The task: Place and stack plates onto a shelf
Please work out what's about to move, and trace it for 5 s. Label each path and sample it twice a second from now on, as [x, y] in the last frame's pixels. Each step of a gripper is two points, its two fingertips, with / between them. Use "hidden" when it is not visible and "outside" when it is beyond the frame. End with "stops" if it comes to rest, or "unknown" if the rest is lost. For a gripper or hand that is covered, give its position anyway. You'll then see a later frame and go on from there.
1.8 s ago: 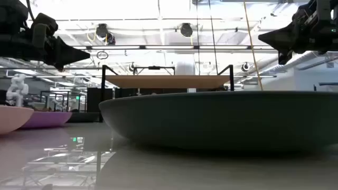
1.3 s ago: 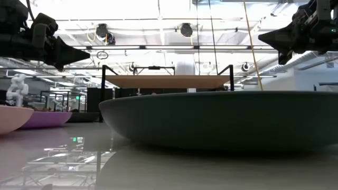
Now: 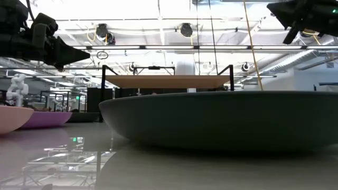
peach plate: hidden hidden hidden hidden hidden [259, 99] [227, 52] [200, 59] [196, 66] [196, 67] [195, 69]
robot's right gripper: [265, 9]/[265, 9] [247, 40]/[247, 41] [251, 78]/[254, 77] [262, 110]/[265, 108] [269, 120]/[271, 118] [262, 109]/[262, 109] [224, 38]/[224, 38] [195, 58]/[195, 58] [195, 71]/[195, 70] [192, 58]/[193, 57] [207, 13]/[207, 16]

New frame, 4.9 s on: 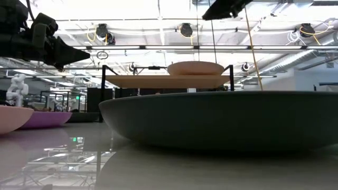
dark gray plate: [74, 117] [74, 117] [74, 117] [74, 117] [74, 117] [74, 117] [74, 117] [70, 101] [62, 74] [131, 32] [174, 35]
robot's left gripper: [90, 56]/[90, 56] [91, 46]/[91, 46] [89, 23]/[89, 23] [102, 44]/[102, 44] [76, 80]/[77, 80] [72, 101]/[73, 105] [65, 120]/[67, 125] [66, 118]/[66, 119] [78, 70]/[79, 70] [140, 22]/[140, 22] [182, 32]/[182, 32]
robot's right gripper: [203, 18]/[204, 20] [217, 5]/[215, 10] [228, 12]/[224, 17] [238, 11]/[234, 17] [243, 7]/[239, 13] [244, 7]/[239, 13] [249, 3]/[244, 10] [249, 3]/[243, 9] [249, 2]/[244, 9] outside/[242, 1] outside

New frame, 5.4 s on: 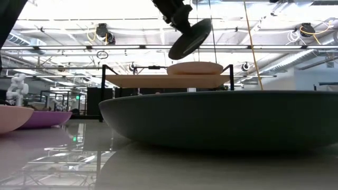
dark gray plate: [190, 40] [192, 44] [194, 60] [194, 67] stops
robot's left gripper: [192, 35]/[192, 36] [192, 38]/[192, 38] [186, 38]/[188, 40] [163, 18]/[160, 16] outside outside outside outside stops
robot's right gripper: outside outside outside outside outside outside [266, 13]/[260, 19] [294, 68]/[289, 71] [293, 95]/[290, 96] [297, 113]/[295, 112] [299, 118]/[299, 118]

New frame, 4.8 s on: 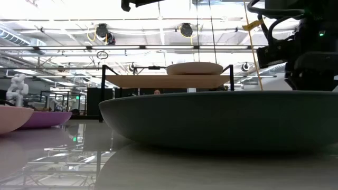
dark green plate: hidden hidden [264, 51] [202, 29] [191, 59] [193, 62] stops
robot's left gripper: outside outside outside outside outside outside outside [163, 13]/[167, 8] [90, 62]/[92, 57] [63, 96]/[67, 98] [54, 116]/[57, 122]
robot's right gripper: [299, 120]/[298, 118] [295, 95]/[295, 95] [255, 34]/[255, 34] [200, 18]/[200, 18] [191, 55]/[191, 55] [201, 33]/[202, 35] [230, 16]/[228, 21] [252, 26]/[248, 31] [255, 28]/[251, 34] [255, 23]/[250, 30] [267, 12]/[260, 21]

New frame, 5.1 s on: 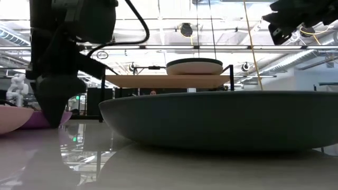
purple plate: [33, 119] [38, 113] [54, 92] [111, 72] [167, 51] [191, 46] [192, 52] [194, 58] stops
robot's left gripper: [52, 119]/[55, 126] [54, 125]/[54, 127] [66, 79]/[66, 78] [142, 1]/[142, 1] [177, 36]/[177, 36] [192, 46]/[192, 47] [182, 21]/[185, 24] outside outside outside outside
robot's right gripper: [270, 10]/[263, 19] [278, 5]/[269, 15] [275, 6]/[267, 16] outside/[265, 6] outside outside outside/[265, 6] outside/[265, 10] [274, 12]/[265, 21] [261, 40]/[256, 47] [263, 38]/[257, 45]

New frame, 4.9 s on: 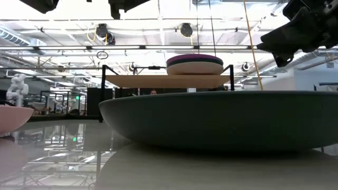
robot's left gripper: outside outside outside outside outside outside outside [157, 0]/outside outside outside outside
robot's right gripper: [261, 41]/[257, 48] [266, 35]/[259, 43] [272, 42]/[265, 50] [277, 17]/[267, 27] [290, 17]/[279, 28] outside outside outside outside outside outside

